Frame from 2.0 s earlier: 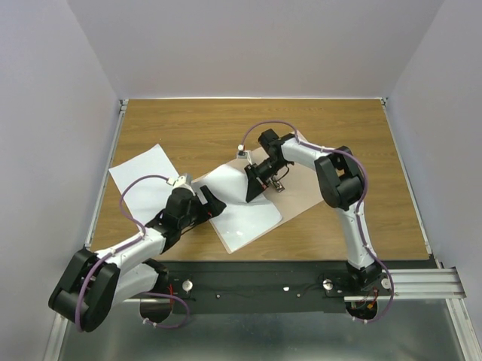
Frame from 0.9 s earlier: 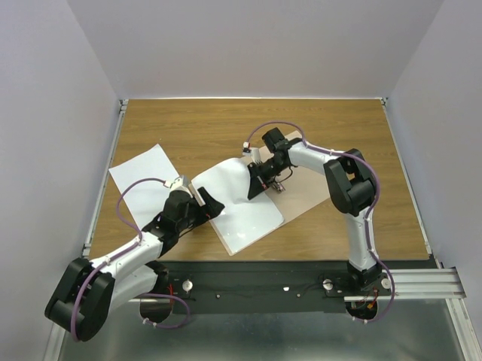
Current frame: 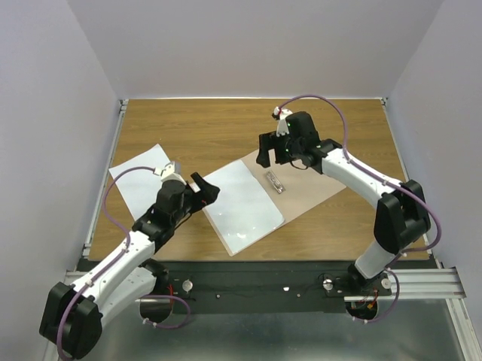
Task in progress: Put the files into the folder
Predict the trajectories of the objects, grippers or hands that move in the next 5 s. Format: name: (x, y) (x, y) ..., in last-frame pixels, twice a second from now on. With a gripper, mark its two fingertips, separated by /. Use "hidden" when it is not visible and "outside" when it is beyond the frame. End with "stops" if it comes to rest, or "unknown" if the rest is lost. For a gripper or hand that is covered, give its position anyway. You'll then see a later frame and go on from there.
tan folder with metal clip: (266, 189) (266, 189) (265, 190) (259, 200) (257, 202) (257, 202) (257, 202) (258, 201) (260, 196) stops
white paper sheet: (237, 205) (237, 205) (236, 206) (227, 213) (225, 213) (224, 214) (224, 214) (225, 210) (226, 201) (226, 194) (226, 194)
robot's left gripper: (199, 196)/(218, 188) (205, 188)/(224, 180) (211, 183)/(230, 176) (220, 179)/(239, 172) (248, 173)/(266, 170) (252, 183)/(259, 181) (255, 183)/(258, 183) (260, 185)/(260, 185) (262, 179)/(262, 179) (264, 175)/(264, 175) (265, 175)/(265, 175)
robot's right gripper: (256, 161)/(277, 155) (255, 172)/(274, 169) (257, 182)/(276, 181) (250, 196)/(269, 196) (268, 180)/(290, 183) (284, 180)/(306, 185) (285, 181)/(308, 187) (286, 182)/(308, 188) (279, 188)/(298, 192) (271, 199)/(281, 202) (268, 193)/(273, 195)

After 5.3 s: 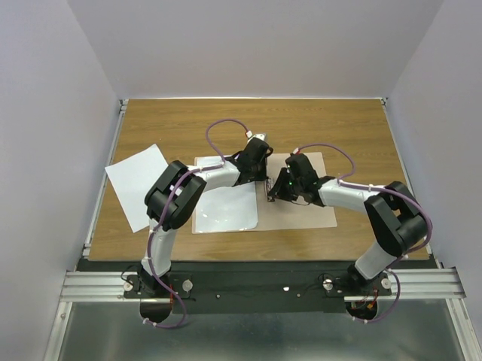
white paper sheet: (226, 193) (226, 193) (226, 193) (225, 192) (226, 188) (228, 183) (230, 183) (234, 190) stops
robot's right gripper: (269, 194)/(272, 195) (269, 195)/(270, 196) (268, 196)/(269, 196) (268, 198)/(269, 198) (269, 197)/(269, 197) (272, 194)/(272, 194) (277, 190)/(277, 190) (282, 187)/(282, 187) (279, 181)/(279, 181) (275, 187)/(276, 187) (274, 189)/(276, 189)

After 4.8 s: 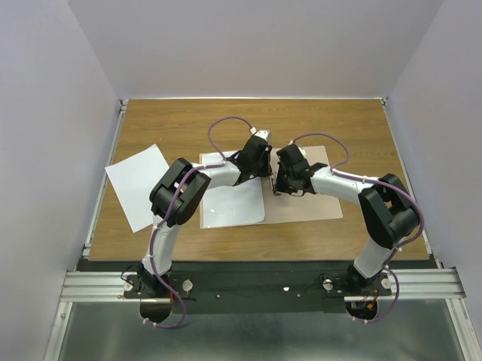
robot's right gripper: (274, 189)/(276, 189) (275, 189)/(276, 190) (274, 190)/(275, 190) (273, 191)/(274, 191) (274, 192)/(274, 192) (277, 191)/(277, 191) (285, 191)/(285, 191) (289, 194)/(289, 194) (282, 196)/(284, 197) (277, 191)/(279, 193) (278, 189)/(280, 190)

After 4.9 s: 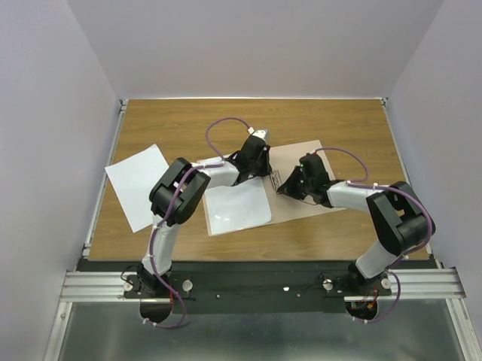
white paper sheet: (234, 193) (233, 190) (232, 188) (231, 186) (231, 186) (232, 187) (230, 188) (227, 190) (224, 191) stops
robot's left gripper: (270, 170)/(270, 170) (270, 170)/(270, 170) (270, 170)/(270, 170) (270, 170)/(270, 170) (270, 169)/(270, 169) (268, 166)/(268, 166) (268, 166)/(268, 166) (264, 174)/(264, 174) (256, 174)/(264, 175) (240, 202)/(251, 203) (235, 203)/(248, 202)
robot's right gripper: (279, 189)/(280, 190) (277, 190)/(278, 190) (275, 191)/(276, 191) (274, 191)/(274, 191) (280, 190)/(280, 190) (279, 183)/(279, 183) (279, 184)/(279, 184) (280, 170)/(295, 176) (284, 162)/(300, 170) (266, 164)/(277, 165) (262, 175)/(270, 174)

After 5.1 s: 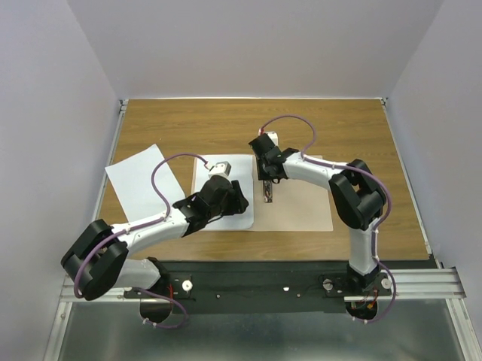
white paper sheet: (224, 192) (224, 192) (224, 192) (224, 192) (224, 192) (225, 192) (227, 195) (230, 202) stops
robot's left gripper: (235, 203)/(248, 202) (237, 205)/(250, 204) (255, 200)/(262, 200) (265, 203)/(265, 203) (264, 200)/(266, 200) (264, 199)/(266, 199) (266, 196)/(266, 196) (273, 195)/(273, 195) (263, 189)/(268, 188) (245, 170)/(262, 167) (246, 169)/(262, 166)
robot's right gripper: (263, 176)/(270, 175) (264, 175)/(265, 175) (265, 176)/(265, 176) (265, 176)/(265, 176) (265, 176)/(265, 176) (265, 176)/(265, 176) (265, 176)/(265, 176) (265, 176)/(265, 176) (254, 170)/(264, 171) (295, 154)/(317, 165) (313, 175)/(334, 188)

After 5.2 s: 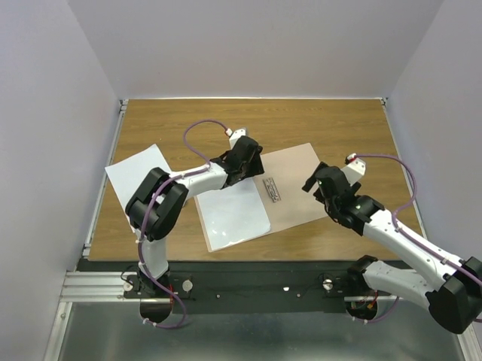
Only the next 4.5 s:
white paper sheet: (230, 205) (230, 205) (230, 205) (230, 204) (231, 203) (231, 201) (231, 200) (230, 197) (230, 193) (231, 190)
robot's left gripper: (246, 170)/(261, 167) (250, 171)/(259, 169) (259, 174)/(265, 173) (264, 177)/(265, 177) (266, 177)/(266, 177) (268, 177)/(268, 177) stops
robot's right gripper: (309, 180)/(331, 193) (305, 185)/(327, 196) (304, 188)/(326, 197) (303, 189)/(326, 198) (295, 192)/(314, 198) (280, 201)/(288, 204) (278, 198)/(282, 199) (275, 198)/(276, 198) stops

